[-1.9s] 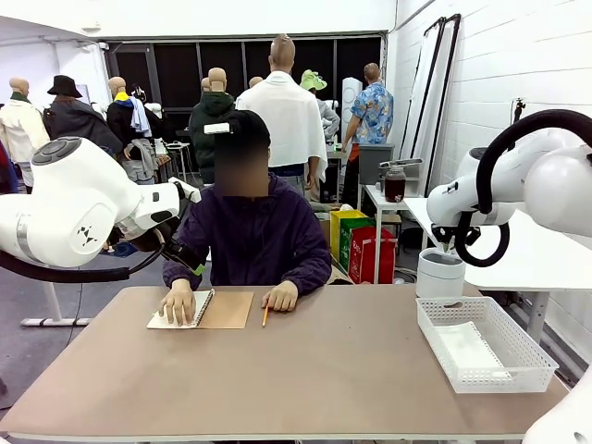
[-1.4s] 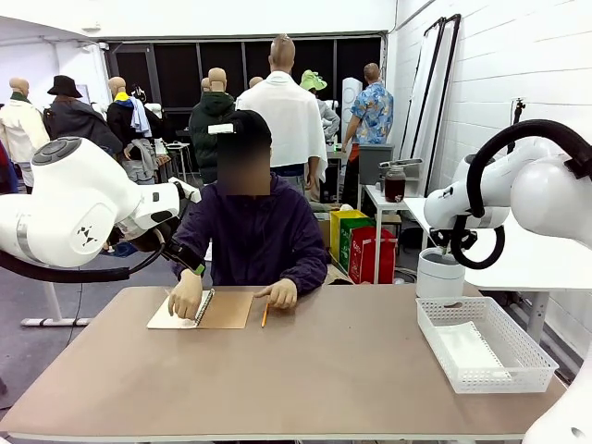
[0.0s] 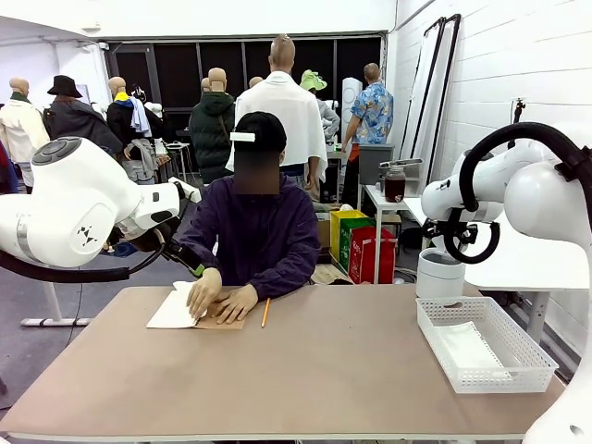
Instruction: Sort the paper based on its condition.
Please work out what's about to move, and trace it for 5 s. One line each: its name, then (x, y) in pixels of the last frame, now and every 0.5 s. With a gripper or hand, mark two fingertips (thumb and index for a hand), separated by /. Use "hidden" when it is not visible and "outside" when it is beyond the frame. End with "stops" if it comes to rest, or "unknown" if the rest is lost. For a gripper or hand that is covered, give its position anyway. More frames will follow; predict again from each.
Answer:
white sheet of notebook paper: (182, 302) (198, 289) (208, 278) (216, 268) (223, 258) (227, 259) (230, 263) (235, 264) (231, 255) (238, 253) (261, 257)
hand on the left: (204, 311)/(197, 319) (224, 288)/(222, 296) (234, 274)/(236, 281) (239, 259)/(244, 265) (239, 241)/(245, 245) (229, 241)/(232, 248) (218, 248)/(221, 260) (218, 257)/(229, 271) (225, 260)/(234, 268) (220, 259)/(226, 267) (221, 263)/(225, 274)
hand on the right: (216, 299)/(213, 315) (219, 301)/(212, 316) (219, 302)/(211, 316) (219, 302)/(211, 316) (219, 300)/(213, 314) (237, 281)/(232, 288) (253, 270)/(245, 275) (255, 270)/(248, 275) (252, 260)/(247, 269) (259, 259)/(254, 268) (277, 260)/(272, 268)
robot's right gripper: (458, 250)/(429, 245) (456, 251)/(427, 245) (457, 251)/(428, 245) (449, 248)/(420, 243) (415, 250)/(386, 249) (393, 264)/(369, 270) (394, 264)/(369, 270) (369, 249)/(344, 256) (356, 242)/(332, 252) (350, 244)/(327, 255) (350, 246)/(327, 257)

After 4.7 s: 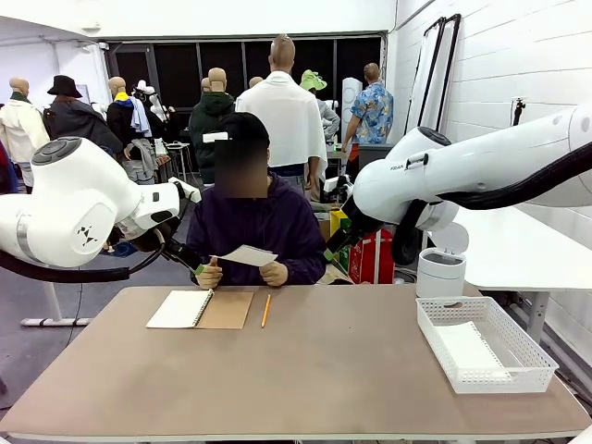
white sheet of notebook paper: (245, 256) (272, 257) (294, 260) (305, 266) (310, 271) (311, 272) (313, 272) stops
hand on the left: (215, 259)/(222, 270) (225, 266)/(227, 276) (231, 270)/(230, 279) (232, 271)/(230, 279) (232, 275)/(228, 282) (227, 280)/(222, 287) stops
hand on the right: (265, 262)/(260, 269) (284, 259)/(280, 267) (298, 259)/(295, 269) (305, 263)/(302, 275) (306, 267)/(304, 280) stops
robot's right gripper: (350, 246)/(327, 257) (349, 246)/(327, 257) (349, 246)/(327, 257) (349, 246)/(327, 257) (358, 256)/(331, 258) (358, 269)/(330, 257) (356, 272)/(329, 257) (355, 275)/(329, 258) (354, 286)/(334, 260) (340, 286)/(327, 256) (333, 280)/(325, 259)

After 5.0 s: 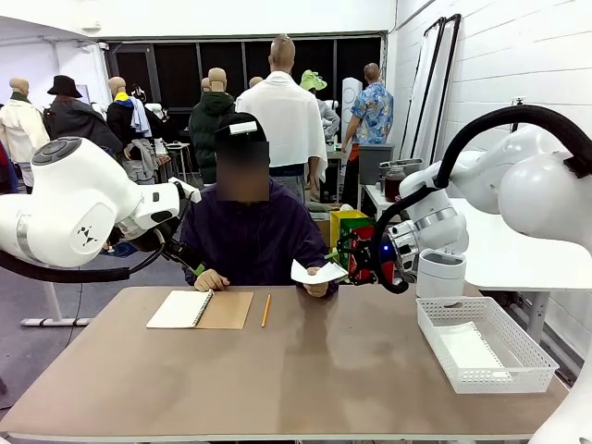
white sheet of notebook paper: (317, 273) (316, 272) (315, 272) (333, 274) (379, 283) (406, 289) (413, 290) (434, 291) (451, 300) (455, 314) (460, 324)
hand on the left: (228, 281)/(223, 288) (228, 281)/(223, 288) (228, 281)/(223, 288) (228, 281)/(223, 288) (224, 274)/(221, 284) (219, 277)/(211, 287) (215, 285)/(207, 291) stops
hand on the right: (308, 270)/(305, 282) (308, 269)/(304, 282) (308, 268)/(303, 281) (296, 272)/(294, 284) (259, 273)/(262, 281) (228, 280)/(231, 288) (221, 289)/(221, 297) stops
robot's right gripper: (333, 280)/(325, 259) (327, 273)/(325, 269) (324, 269)/(324, 269) (337, 261)/(337, 261) (389, 267)/(388, 267) (412, 273)/(412, 273) (412, 273)/(411, 273) (440, 274)/(439, 274) (455, 284)/(455, 284) (457, 295)/(457, 295) (459, 317)/(459, 316)

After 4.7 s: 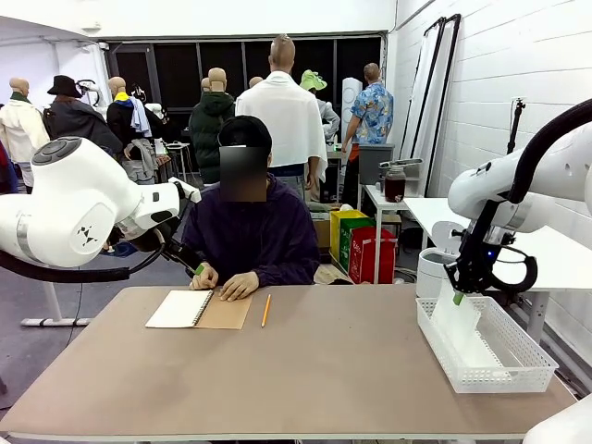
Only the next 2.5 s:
white sheet of notebook paper: (456, 319) (463, 328) (469, 337) (471, 343) (469, 347) (469, 348)
robot's right gripper: (458, 303)/(457, 303) (462, 321)/(462, 321) (476, 326)/(475, 325) (483, 338)/(466, 336) (502, 331)/(465, 330) (501, 326)/(461, 328)

